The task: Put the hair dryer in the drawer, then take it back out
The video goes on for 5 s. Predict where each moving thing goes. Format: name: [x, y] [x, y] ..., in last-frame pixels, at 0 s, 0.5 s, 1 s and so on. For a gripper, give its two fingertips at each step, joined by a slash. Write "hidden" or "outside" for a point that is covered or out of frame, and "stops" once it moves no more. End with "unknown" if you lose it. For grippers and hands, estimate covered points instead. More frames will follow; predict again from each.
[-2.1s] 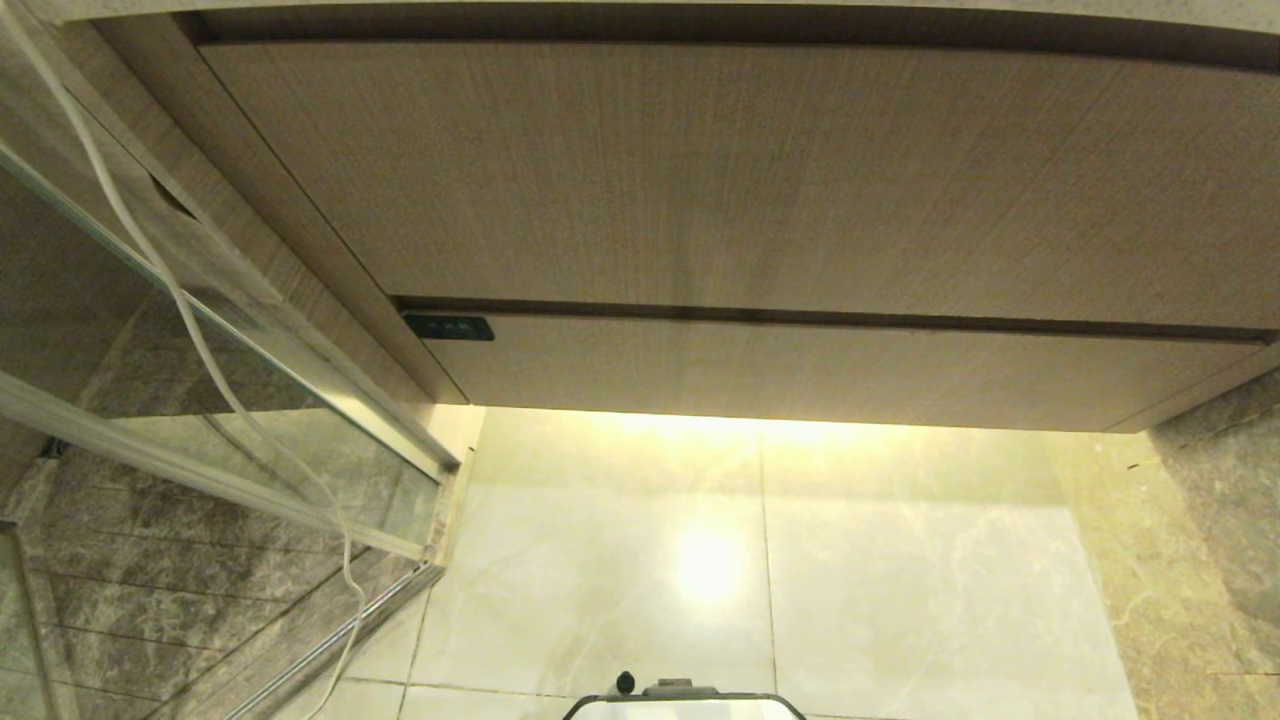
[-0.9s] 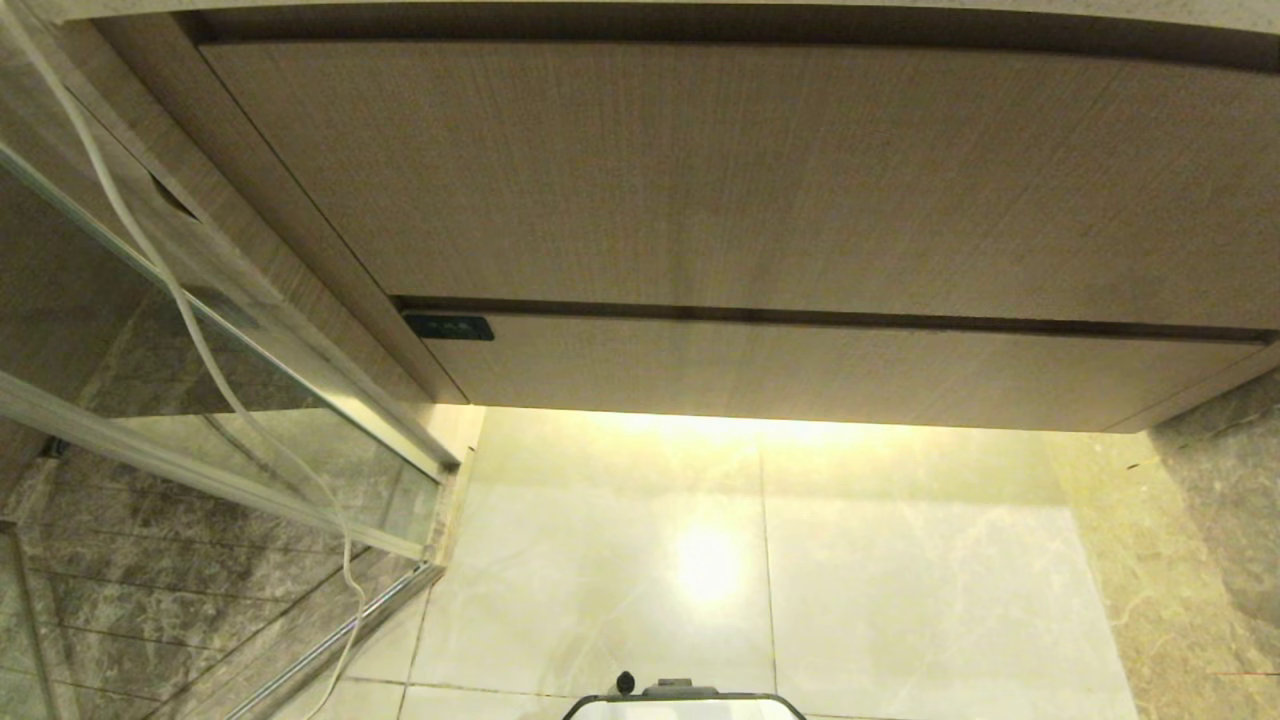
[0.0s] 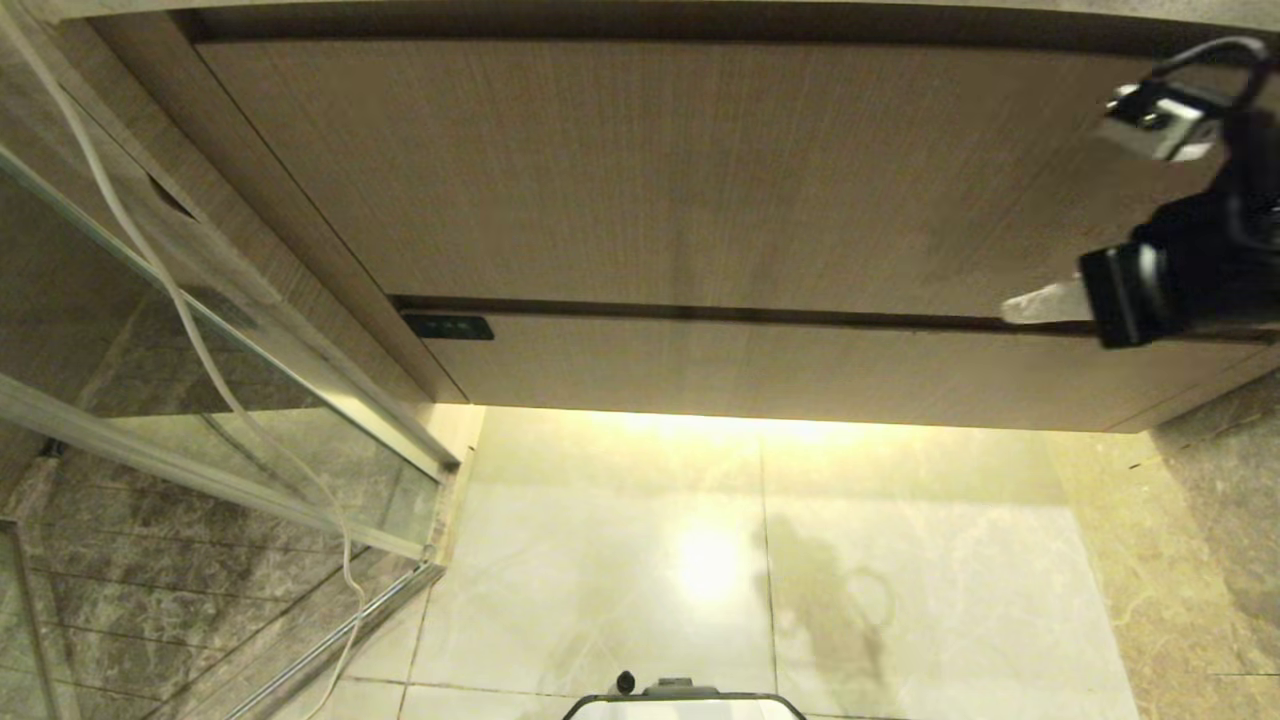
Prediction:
robot's right gripper: [1008, 314]/[1010, 313] [896, 450]/[916, 422] [932, 528]/[943, 445] [900, 480]/[922, 384] [903, 463]/[931, 367] [897, 428]/[931, 339] [888, 416]/[926, 332] [883, 409]/[921, 325] [875, 404]/[914, 320] [878, 413]/[914, 331] [883, 418]/[917, 338]

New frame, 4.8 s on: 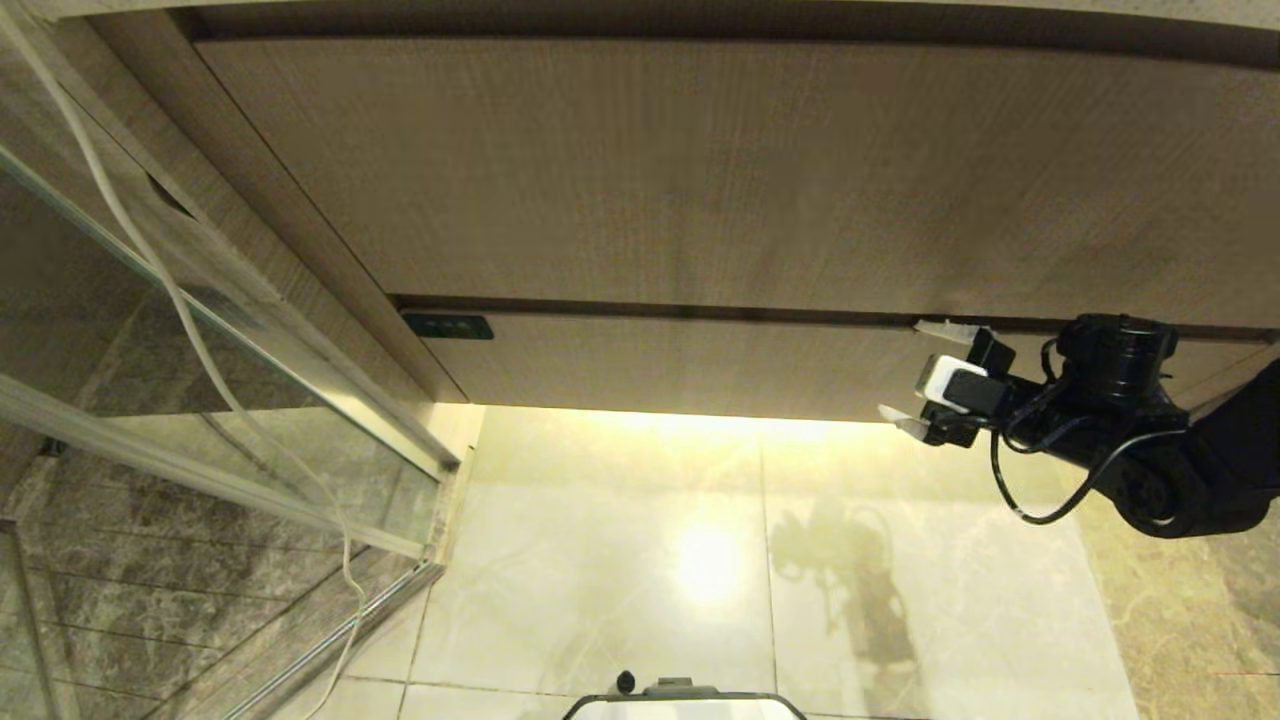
robot's right gripper: [881, 416]/[916, 334] [886, 435]/[917, 355] [931, 492]/[951, 409] [945, 480]/[968, 392] [950, 463]/[975, 367] [936, 442]/[961, 348] [926, 431]/[951, 340] [922, 427]/[948, 337] [920, 417]/[947, 329] stops

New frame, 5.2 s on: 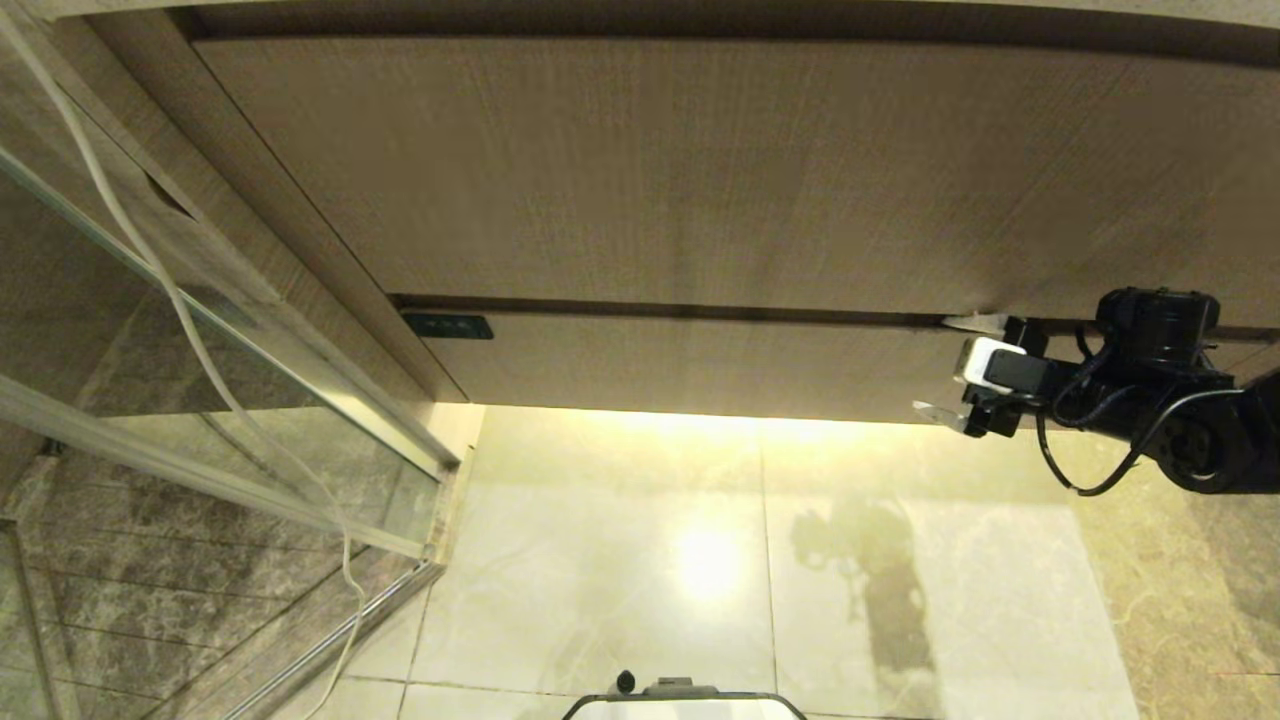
wide light wooden drawer: [816, 370] [816, 371] [816, 374] [816, 381] [815, 394] [814, 416] [814, 411] [814, 417] [814, 427] [815, 444] [816, 465]
robot's right gripper: [915, 408]/[944, 325] [913, 420]/[943, 340] [921, 440]/[950, 361] [927, 449]/[957, 370] [932, 461]/[962, 383] [936, 468]/[965, 389] [956, 469]/[989, 388] [983, 468]/[1023, 383] [1034, 523]/[1094, 452] [1168, 538]/[1207, 513] outside

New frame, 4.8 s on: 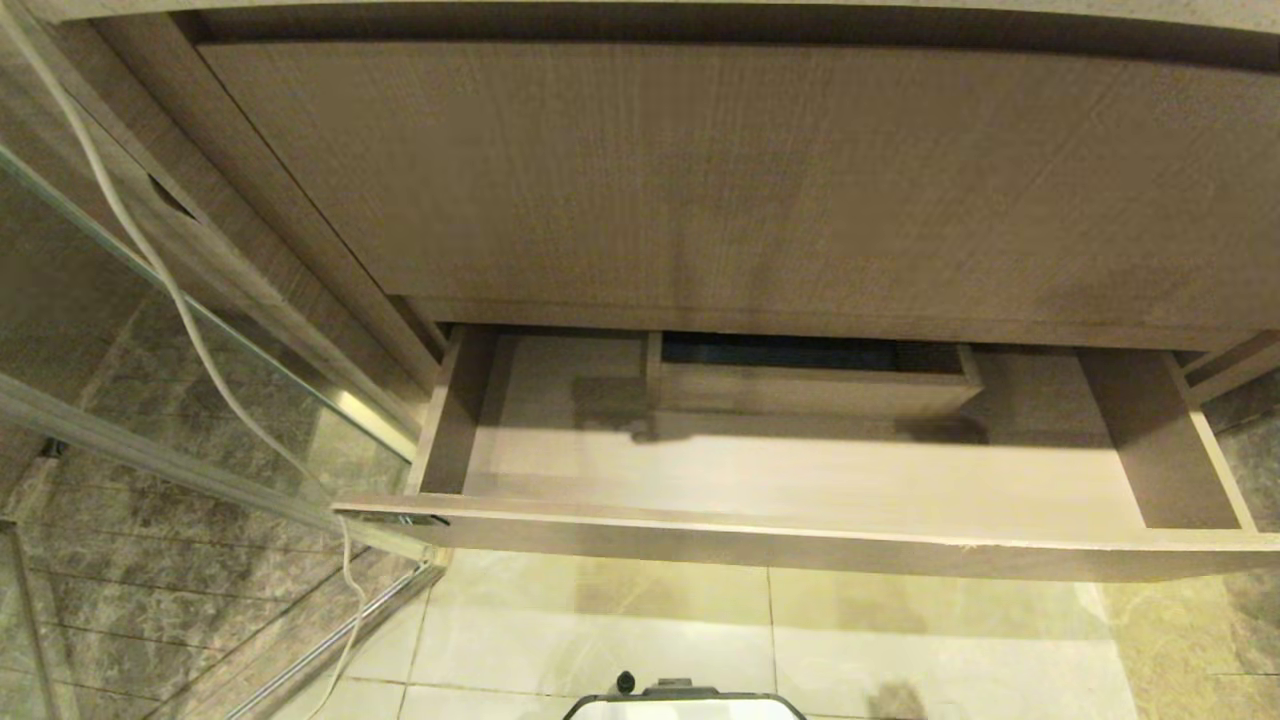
wide light wooden drawer: [816, 456] [816, 479] [816, 502] [816, 517] [816, 524] [816, 524] [816, 524] [809, 532] [799, 543] [791, 551] [782, 560]
white hair dryer: hidden hidden hidden hidden hidden hidden hidden [880, 10] [870, 49] [850, 123] [831, 196]

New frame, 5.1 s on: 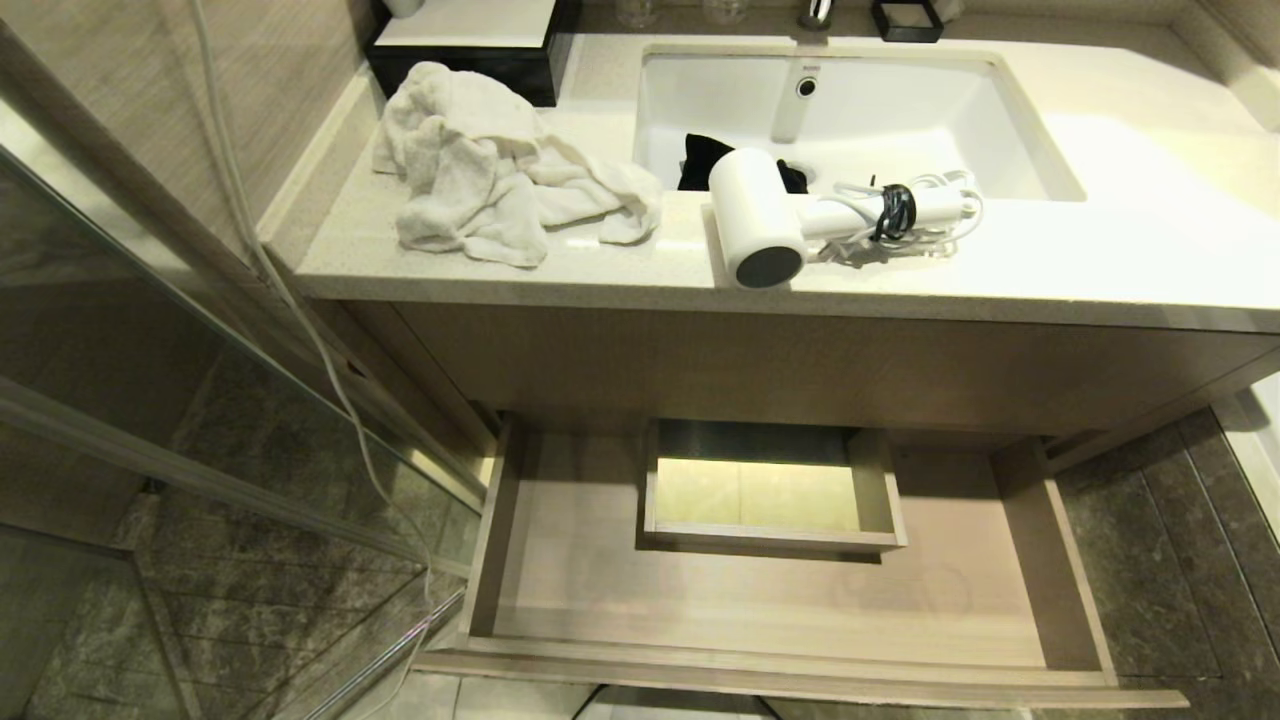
wide light wooden drawer: [780, 562] [774, 565] [771, 576] [773, 602] [780, 654] [788, 697] stops
white hair dryer: [826, 216] [816, 242] [813, 266] [824, 300] [844, 371] [862, 441] [872, 475] [878, 498] stops
robot's right gripper: outside outside outside outside outside outside outside outside outside [1275, 448]/[1276, 446] [1117, 585]/[1108, 509]

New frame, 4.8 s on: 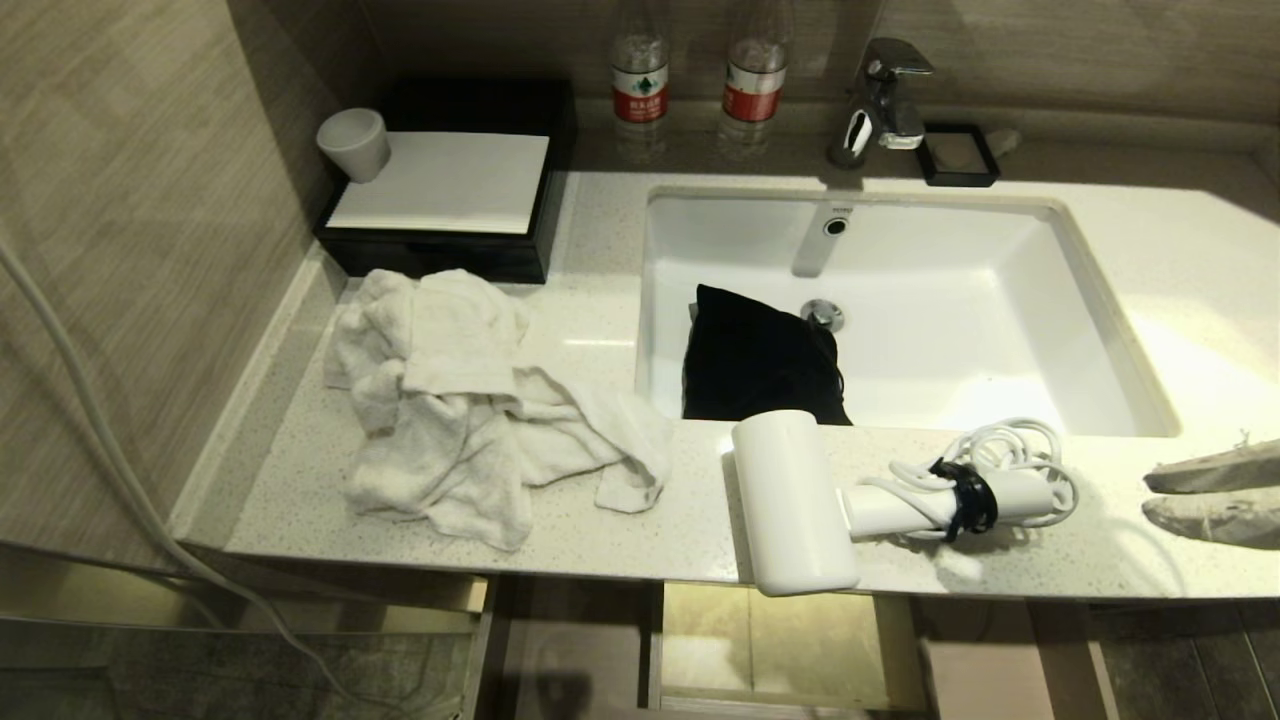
white hair dryer: [878, 498] [878, 498] [878, 498] [878, 498] [878, 498] [878, 498] [878, 498] [873, 498] [865, 492] [870, 475] [910, 472]
robot's right gripper: [1155, 521]/[1155, 492] [1064, 602]/[1043, 484] [1039, 611]/[982, 450] [1028, 590]/[953, 432] [1049, 602]/[965, 451] [1022, 597]/[954, 453] [958, 558]/[916, 428] [939, 554]/[902, 427] [925, 527]/[904, 445] [935, 515]/[924, 450] [974, 529]/[974, 461]

